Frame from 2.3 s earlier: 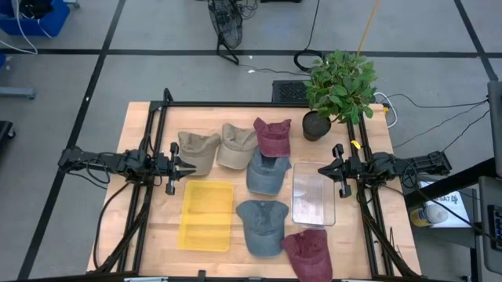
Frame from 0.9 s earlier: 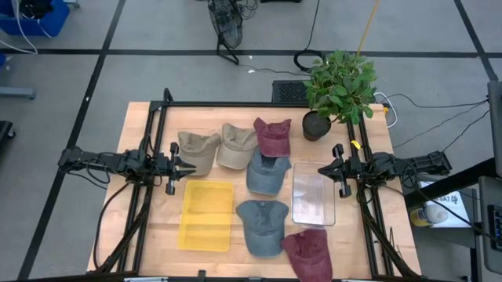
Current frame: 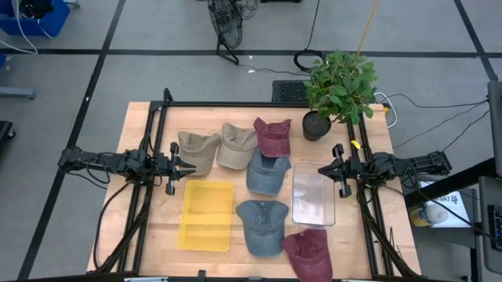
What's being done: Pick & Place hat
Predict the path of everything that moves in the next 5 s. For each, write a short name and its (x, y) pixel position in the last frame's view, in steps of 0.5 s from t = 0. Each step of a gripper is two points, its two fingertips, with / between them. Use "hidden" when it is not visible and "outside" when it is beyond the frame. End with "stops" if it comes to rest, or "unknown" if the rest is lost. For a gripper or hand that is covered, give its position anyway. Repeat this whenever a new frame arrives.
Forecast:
robot's right gripper: (316, 171)/(316, 171) (316, 171)/(316, 171) (316, 171)/(316, 171) (316, 171)/(316, 171) (316, 171)/(316, 171) (316, 171)/(316, 171) (316, 171)/(316, 171) (316, 171)/(316, 171) (323, 161)/(323, 161) (290, 171)/(290, 171) (273, 221)/(273, 221)

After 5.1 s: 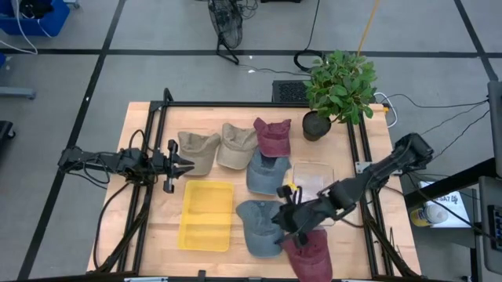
blue cap: (263, 226) (263, 226) (263, 226) (261, 224) (262, 220) (268, 214) (280, 205) (300, 190) (306, 190) stops
robot's right gripper: (270, 220)/(270, 219) (264, 235)/(260, 221) (265, 236)/(262, 223) (265, 230)/(262, 218) (262, 224)/(262, 223) (263, 219)/(263, 219) (303, 190)/(303, 190) (310, 191)/(310, 191) (312, 194)/(312, 194) (314, 194)/(314, 194) (313, 202)/(313, 197)

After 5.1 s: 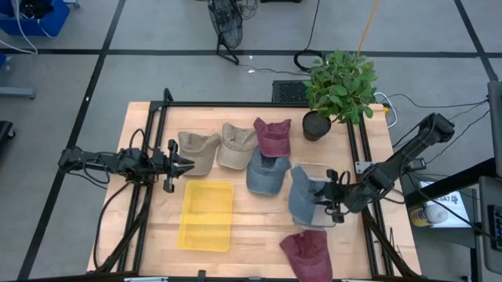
robot's right gripper: (313, 202)/(313, 196) (304, 196)/(304, 195) (301, 199)/(301, 199) (304, 193)/(304, 193) (303, 186)/(303, 186) (309, 177)/(309, 177) (295, 173)/(295, 173) (262, 177)/(262, 176) (265, 180)/(264, 170) (265, 174)/(265, 163) (268, 176)/(268, 166)

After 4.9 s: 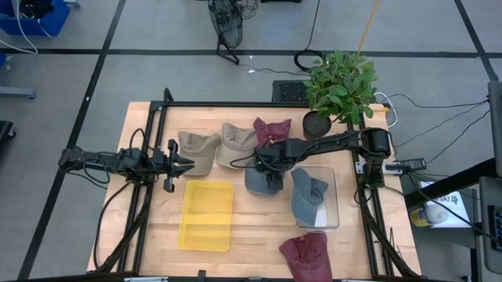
blue cap: (265, 172) (264, 169) (262, 169) (273, 178) (292, 191) (300, 190) (300, 192) (311, 191) stops
robot's right gripper: (269, 177)/(269, 166) (267, 172)/(267, 171) (267, 171)/(267, 171) (287, 177)/(287, 177) (306, 189)/(306, 189) (309, 194)/(309, 194) (310, 194)/(310, 194) (320, 197)/(320, 197) (323, 196)/(323, 196) (323, 202)/(323, 199) (318, 199)/(319, 190)

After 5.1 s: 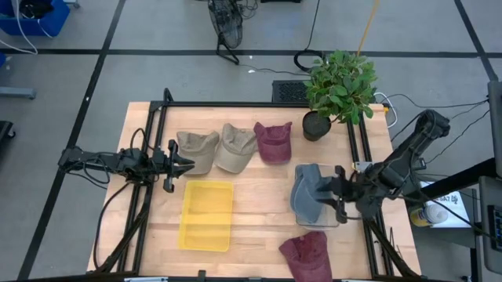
robot's left gripper: (196, 163)/(196, 166) (196, 163)/(196, 166) (196, 163)/(196, 166) (196, 163)/(196, 166) (196, 162)/(196, 165) (196, 162)/(196, 165) (196, 162)/(196, 165) (196, 162)/(196, 165) (196, 162)/(196, 165) (196, 154)/(196, 157) (192, 145)/(193, 148)
robot's right gripper: (315, 199)/(316, 191) (311, 197)/(312, 193) (314, 197)/(314, 196) (315, 194)/(315, 194) (317, 188)/(317, 188) (318, 192)/(318, 191) (317, 198)/(317, 187) (322, 190)/(320, 178) (316, 178)/(316, 178) (323, 177)/(323, 177) (321, 176)/(321, 176)

